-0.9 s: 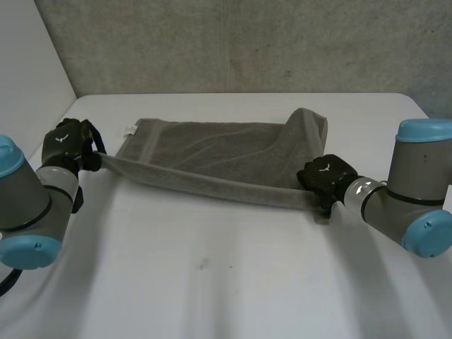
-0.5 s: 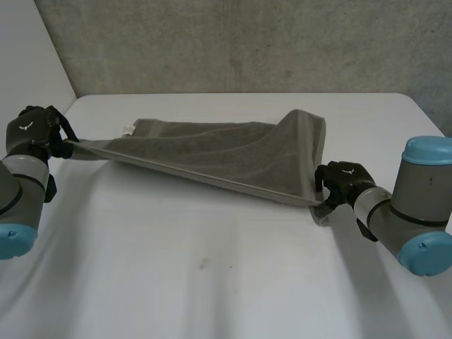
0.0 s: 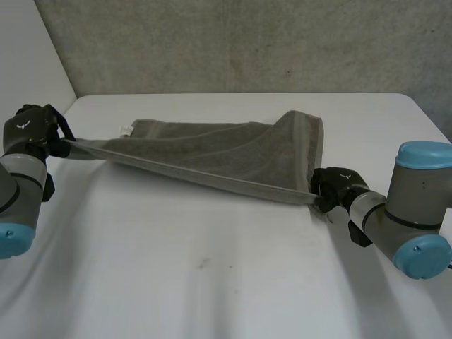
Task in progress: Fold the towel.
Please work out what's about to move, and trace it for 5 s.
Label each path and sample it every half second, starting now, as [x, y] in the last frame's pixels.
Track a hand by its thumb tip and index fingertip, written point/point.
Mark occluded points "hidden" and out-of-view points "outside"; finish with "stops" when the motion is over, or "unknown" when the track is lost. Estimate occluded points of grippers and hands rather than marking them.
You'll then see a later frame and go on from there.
grey towel: [220, 157] [221, 160] [233, 173] [239, 181] [244, 187] [244, 187] [244, 187] [313, 196] [251, 194] [251, 196] [232, 200]
left robot hand: [68, 150]/[74, 141] [66, 157]/[72, 148] [74, 186]/[80, 173] [105, 178]/[111, 146] [127, 168]/[133, 117] [129, 178]/[125, 110] [137, 186]/[134, 114] [137, 186]/[135, 115] [137, 186]/[135, 114] [140, 186]/[138, 116] [143, 174]/[141, 99]
right robot hand: [319, 206]/[314, 193] [331, 205]/[323, 191] [380, 197]/[360, 178] [364, 175]/[342, 152] [357, 152]/[332, 118] [387, 207]/[362, 159] [388, 213]/[371, 189] outside [191, 208]/[176, 192] [300, 216]/[270, 172] [232, 238]/[201, 211]

